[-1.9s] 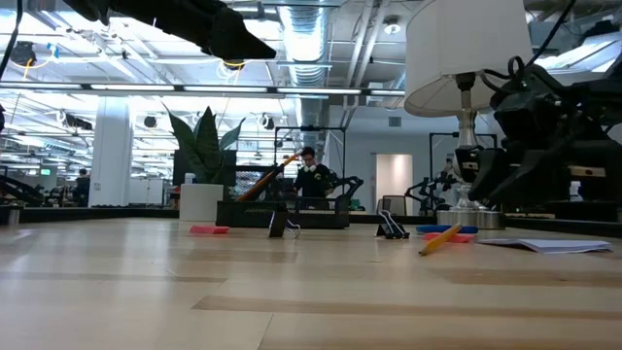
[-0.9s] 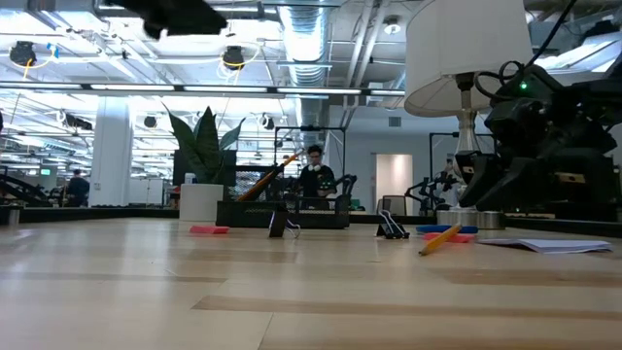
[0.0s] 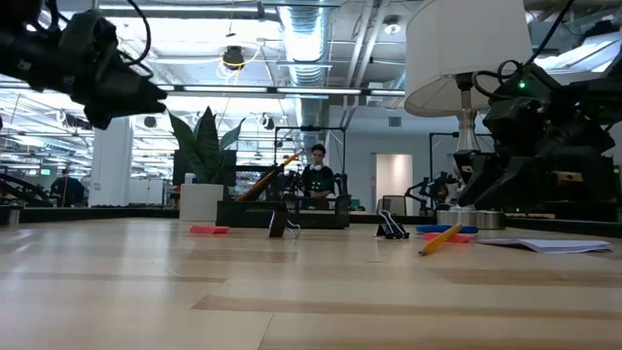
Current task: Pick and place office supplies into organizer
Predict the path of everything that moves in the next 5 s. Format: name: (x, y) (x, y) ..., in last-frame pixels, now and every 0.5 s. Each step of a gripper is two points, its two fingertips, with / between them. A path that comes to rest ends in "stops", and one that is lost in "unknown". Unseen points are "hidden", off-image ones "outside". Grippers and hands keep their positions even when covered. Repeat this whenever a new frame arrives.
yellow pencil: (441, 238) (441, 238) (441, 238) (441, 238) (441, 238) (441, 238) (445, 236) (450, 236) (455, 239) stops
robot's left gripper: (165, 108)/(166, 98) (156, 128)/(158, 121) (149, 141)/(150, 137) (145, 148)/(144, 144) stops
robot's right gripper: (474, 204)/(459, 202) (475, 206)/(460, 203) (478, 210)/(463, 207) (476, 212)/(461, 208) (471, 211)/(458, 208) (469, 207)/(457, 208) (464, 205)/(451, 203) (447, 215)/(436, 214) (451, 214)/(439, 213) (455, 212)/(441, 212) (405, 150)/(409, 158)

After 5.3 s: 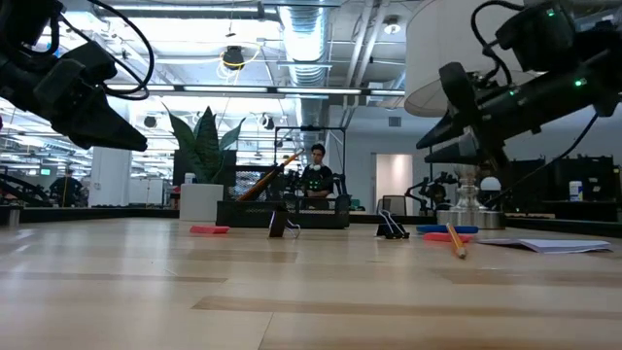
yellow pencil: (455, 239) (455, 239) (455, 239) (455, 239) (455, 239) (455, 239) (455, 239) (455, 240) (447, 240) (458, 233) (484, 220)
robot's right gripper: (416, 148)/(423, 159) (424, 148)/(432, 163) (463, 186)/(475, 203) (456, 187)/(474, 210) (449, 208)/(475, 237) (439, 210)/(464, 237) (424, 217)/(450, 242) (422, 217)/(448, 243) (432, 228)/(448, 242) (447, 244)/(448, 245) (443, 242)/(443, 242)

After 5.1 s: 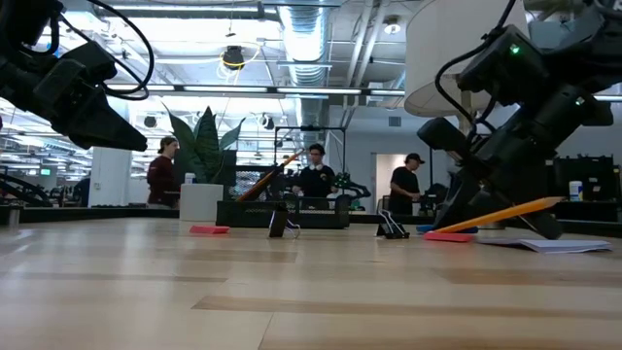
yellow pencil: (489, 218) (503, 232) (484, 232) stops
robot's right gripper: (439, 238)/(439, 238) (426, 226)/(426, 226) (415, 214)/(416, 215) (421, 178)/(428, 183) (422, 183)/(419, 185) (436, 218)/(428, 217) (419, 211)/(413, 209) (415, 216)/(410, 214) stops

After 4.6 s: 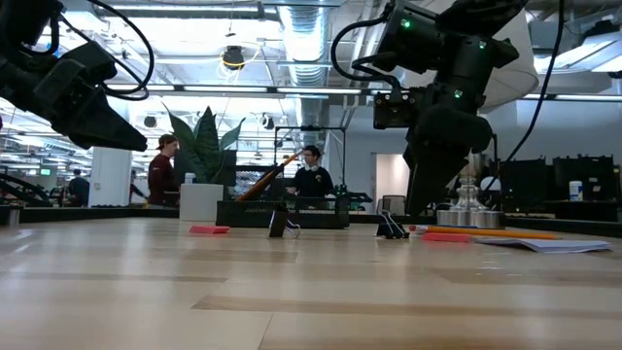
yellow pencil: (484, 232) (484, 232) (484, 232) (484, 232) (484, 232) (484, 232) (485, 232) (485, 232) (487, 232) (494, 232) (501, 232)
robot's right gripper: (412, 214)/(408, 213) (412, 214)/(408, 213) (410, 214)/(408, 213) (410, 214)/(408, 213) (411, 216)/(410, 214) (411, 218)/(409, 217) (413, 239)/(412, 235) (418, 240)/(416, 237) stops

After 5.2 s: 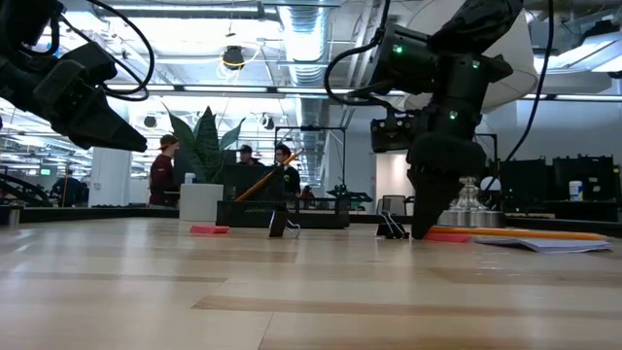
yellow pencil: (503, 232) (427, 182) (350, 132) (299, 96) (280, 93) (264, 94) (249, 115) (248, 124) (264, 172) stops
robot's right gripper: (416, 238)/(416, 238) (392, 202)/(392, 202) (295, 102)/(295, 102) (269, 44)/(270, 44) (264, 51)/(265, 51) (259, 44)/(260, 45) (245, 67)/(246, 68) (244, 76)/(245, 77) (243, 76)/(248, 79) (239, 63)/(247, 68) (290, 65)/(295, 71)

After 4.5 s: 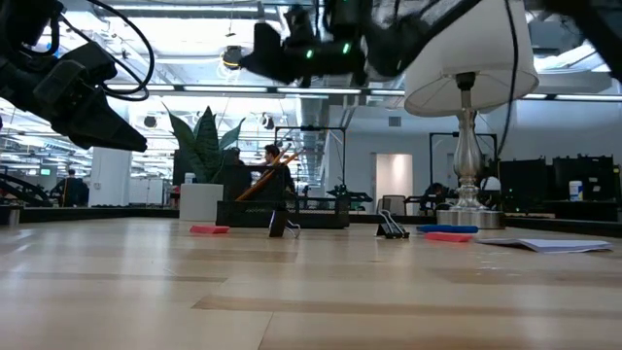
robot's right gripper: (239, 63)/(247, 68) (290, 65)/(295, 71) (282, 137)/(290, 138) (276, 145)/(290, 151) (258, 162)/(281, 173) (264, 167)/(289, 178) (268, 174)/(293, 185) (324, 205)/(346, 207) (352, 200)/(371, 197) (384, 206)/(405, 201) (365, 204)/(386, 201)

